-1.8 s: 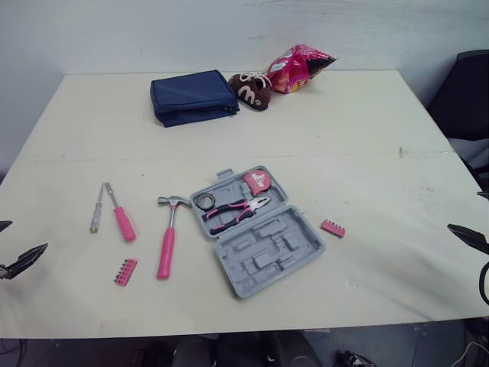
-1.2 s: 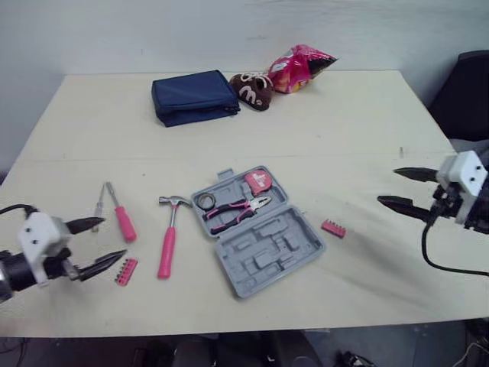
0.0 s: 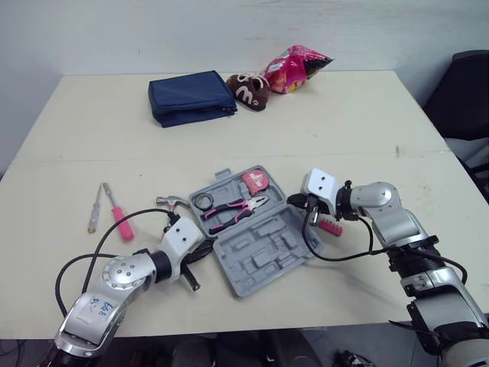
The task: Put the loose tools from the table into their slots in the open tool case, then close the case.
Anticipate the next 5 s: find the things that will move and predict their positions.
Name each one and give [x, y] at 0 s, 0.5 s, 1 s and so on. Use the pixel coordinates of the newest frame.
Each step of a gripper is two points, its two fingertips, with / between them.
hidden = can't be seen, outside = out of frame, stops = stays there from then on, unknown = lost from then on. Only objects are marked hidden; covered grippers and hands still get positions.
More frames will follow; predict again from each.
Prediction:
grey tool case: [256, 230] [256, 236] [257, 242] [256, 243] [256, 243] [256, 244] [258, 243] [257, 243] [262, 244] stops
clear tester screwdriver: [95, 210] [97, 209] [99, 208] [98, 209] [97, 210] [96, 211] [101, 208] [99, 209] [108, 163] [228, 234] [255, 248]
pink-handled hammer: [167, 237] [168, 236] [170, 236] [169, 236] [169, 237] [168, 238] [170, 236] [170, 237] [176, 234] stops
pink-handled screwdriver: [118, 214] [121, 213] [123, 212] [122, 213] [121, 214] [120, 215] [126, 211] [126, 211] [133, 209] stops
pink bit holder: [330, 227] [332, 228] [335, 229] [334, 229] [333, 229] [332, 229] [334, 230] [333, 230] [339, 232] stops
left gripper: [213, 240]/[215, 243] [209, 237]/[210, 240] [205, 233]/[206, 236] [148, 232]/[161, 239] [92, 231]/[116, 241] [36, 229]/[72, 244] [82, 217]/[117, 219] [99, 215]/[110, 217] [105, 171]/[111, 176] [212, 231]/[212, 239] [238, 247]/[238, 252]
right gripper: [287, 199]/[287, 202] [295, 215]/[295, 218] [303, 232]/[303, 235] [339, 216]/[332, 232] [376, 201]/[361, 229] [412, 185]/[390, 226] [365, 172]/[347, 221] [359, 174]/[340, 223] [370, 183]/[350, 231] [380, 200]/[364, 247] [377, 206]/[361, 253]

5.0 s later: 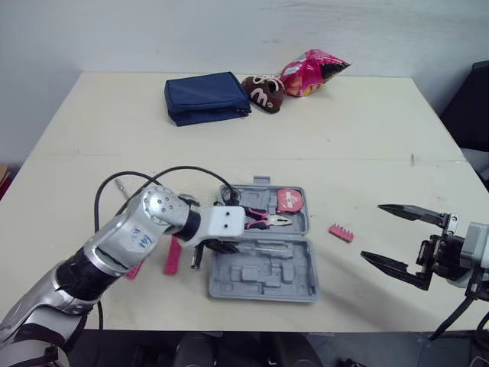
clear tester screwdriver: [255, 248] [254, 245] [254, 242] [258, 240] [257, 238] [256, 237] [256, 240] [256, 242] [255, 242] [251, 244] [247, 243]
pink-handled hammer: [178, 233] [179, 233] [180, 232] [180, 232] [180, 232] [179, 232] [182, 234] [182, 237] [180, 237] [175, 241] [171, 242]
pink-handled screwdriver: [135, 208] [137, 208] [138, 207] [138, 206] [138, 206] [137, 206] [140, 209] [141, 212] [138, 212] [132, 215] [127, 216]
pink bit holder: [134, 266] [135, 266] [136, 265] hidden hidden hidden hidden hidden [136, 271] [132, 275] [128, 278]
left gripper: [238, 247]/[238, 252] [239, 243]/[239, 248] [241, 240]/[241, 245] [247, 238]/[247, 247] [257, 235]/[257, 241] [256, 234]/[256, 237] [256, 236]/[256, 239] [258, 239]/[253, 245] [135, 207]/[153, 229] [21, 243]/[40, 266] [35, 232]/[71, 251]
right gripper: [377, 206]/[361, 253] [372, 202]/[354, 249] [367, 199]/[349, 247] [369, 206]/[351, 253] [371, 210]/[354, 257] [375, 214]/[358, 260] [379, 216]/[361, 262] [382, 219]/[364, 264] [431, 231]/[409, 271] [468, 234]/[442, 269] [417, 219]/[398, 260]

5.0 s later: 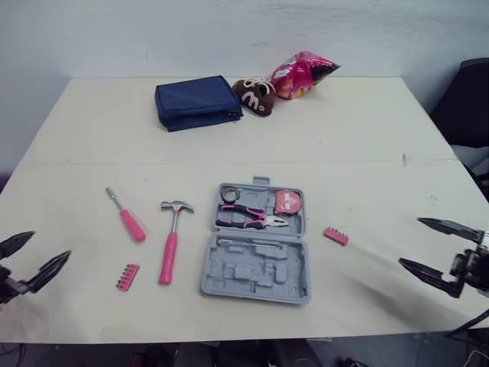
grey tool case: [257, 244] [261, 244] [261, 242] [265, 242] stops
clear tester screwdriver: [247, 243] [251, 242] [251, 242] [255, 240] [257, 242] [256, 242] [256, 241] stops
pink-handled hammer: [171, 242] [176, 239] [176, 239] [182, 236] [189, 217] [228, 229] [263, 256] [270, 262] [268, 256] [265, 253] [264, 254]
pink-handled screwdriver: [127, 216] [132, 213] [132, 213] [140, 210] [140, 210] hidden [136, 209] stops
left gripper: [35, 232]/[71, 251] [139, 231]/[171, 248] [159, 246]/[198, 255] [173, 241]/[193, 242] [181, 220]/[195, 225] [215, 225]/[217, 240] [250, 247]/[247, 264] [259, 253]/[258, 268] [260, 248]/[258, 263] [264, 246]/[262, 259] [270, 248]/[270, 256]
right gripper: [417, 219]/[398, 260] [356, 211]/[345, 260] [356, 212]/[345, 261] [361, 214]/[349, 262] [354, 208]/[342, 259] [362, 211]/[348, 261] [371, 219]/[356, 267] [375, 222]/[359, 270] [379, 223]/[362, 271] [382, 225]/[364, 272] [383, 225]/[364, 271]

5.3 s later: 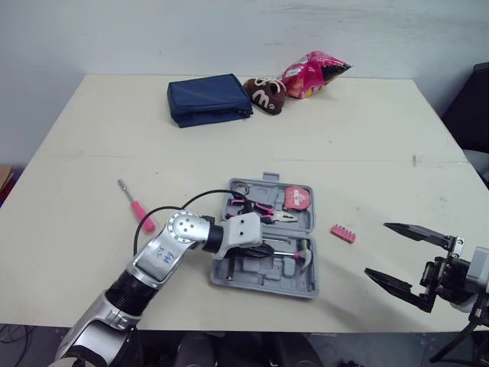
grey tool case: [267, 239] [266, 243] [265, 247] [264, 250] [262, 247] [261, 247] [257, 247] [261, 246] stops
clear tester screwdriver: [258, 239] [257, 241] [256, 245] [256, 248] [252, 245] [251, 245] [246, 247] [251, 245] stops
pink-handled hammer: [265, 254] [263, 256] [263, 259] [264, 264] [261, 261] [260, 261] [255, 262] [259, 261] stops
pink-handled screwdriver: [138, 207] [140, 212] [139, 216] [136, 218] [130, 216] [128, 216] [121, 220] [127, 217] [130, 215] stops
pink bit holder: hidden hidden hidden [136, 277] [130, 278] [128, 278] [123, 283] [127, 279] [131, 275] [138, 264] [182, 257]
pink bit holder: [343, 233] [340, 236] [340, 240] [344, 243] [341, 239] [340, 239] [334, 237] [339, 238] stops
left gripper: [274, 249]/[274, 253] [274, 252]/[273, 256] [263, 249]/[260, 256] [248, 239]/[240, 251] [78, 213]/[105, 239] [0, 248]/[30, 271] [51, 251]/[84, 273] [90, 273]/[122, 292] [118, 269]/[148, 282] [130, 261]/[146, 271] [177, 252]/[182, 266]
right gripper: [384, 224]/[364, 270] [382, 223]/[362, 267] [387, 226]/[367, 271] [395, 232]/[375, 276] [448, 242]/[424, 282] [479, 251]/[452, 286] [397, 208]/[378, 254] [340, 206]/[331, 261] [335, 210]/[327, 264] [341, 211]/[332, 262] [354, 221]/[343, 271]

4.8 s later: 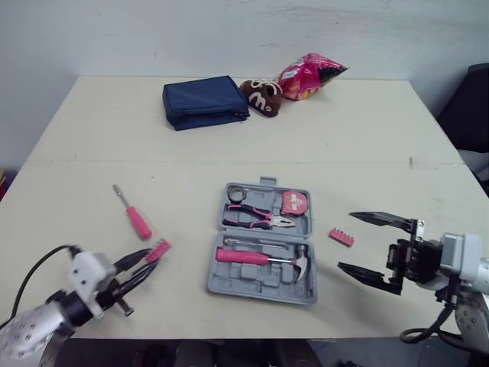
pink bit holder: [157, 251] [220, 266] [225, 266] [227, 267] [228, 267] [228, 267] [228, 266] [228, 267] [228, 269] stops
left gripper: [151, 249]/[160, 260] [215, 257]/[215, 275] [220, 260]/[219, 272] [223, 261]/[221, 273] [224, 261]/[223, 272] [222, 261]/[222, 269] [223, 262]/[222, 267] [225, 264]/[224, 268] [177, 246]/[186, 262] [157, 224]/[170, 253] [176, 210]/[187, 247]
right gripper: [349, 214]/[338, 265] [361, 231]/[351, 281] [362, 239]/[351, 290] [365, 236]/[353, 287] [366, 235]/[354, 285] [366, 234]/[354, 283] [366, 236]/[354, 284] [366, 236]/[353, 284] [406, 233]/[386, 276] [423, 230]/[400, 266] [410, 227]/[387, 257]

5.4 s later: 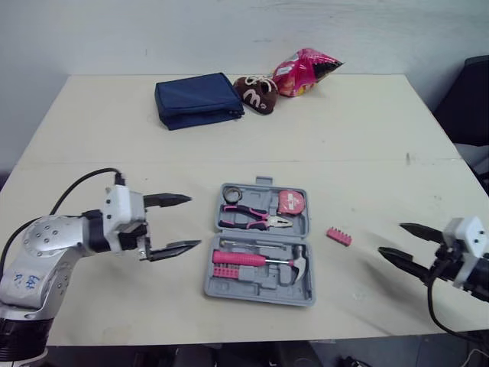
grey tool case: [261, 245] [263, 244] [261, 243] [262, 243] [260, 242] [258, 241] [256, 240] [255, 240] [254, 240] stops
clear tester screwdriver: [251, 244] [252, 243] [250, 242] [251, 242] [250, 241] [248, 240] [246, 240] [244, 240] [243, 240] stops
pink-handled hammer: [259, 260] [261, 259] [258, 258] [260, 258] [259, 257] [258, 256] [256, 255] [254, 255] [252, 255] stops
pink-handled screwdriver: hidden [130, 215] [128, 216] [130, 215] [127, 214] [125, 212] [121, 213] [119, 215] stops
pink bit holder: [225, 271] [227, 270] [225, 269] [227, 269] [226, 268] [224, 267] [222, 267] [220, 268] [218, 267] [217, 265] [216, 263]
pink bit holder: [338, 236] [340, 236] [338, 235] [338, 235] [310, 250] [281, 265] [266, 271] [262, 271] [260, 271] [258, 269] [258, 267]
left gripper: [192, 199]/[201, 242] [220, 215]/[221, 264] [231, 219]/[228, 270] [231, 220]/[228, 271] [222, 227]/[218, 277] [214, 234]/[208, 284] [209, 237]/[204, 288] stops
right gripper: [399, 225]/[377, 249] [358, 225]/[342, 250] [348, 226]/[333, 252] [342, 232]/[336, 242] [313, 245]/[309, 258] [284, 259]/[281, 274] [270, 264]/[267, 279] [266, 264]/[263, 279] [265, 263]/[261, 278] [262, 260]/[256, 283] [261, 256]/[250, 289]

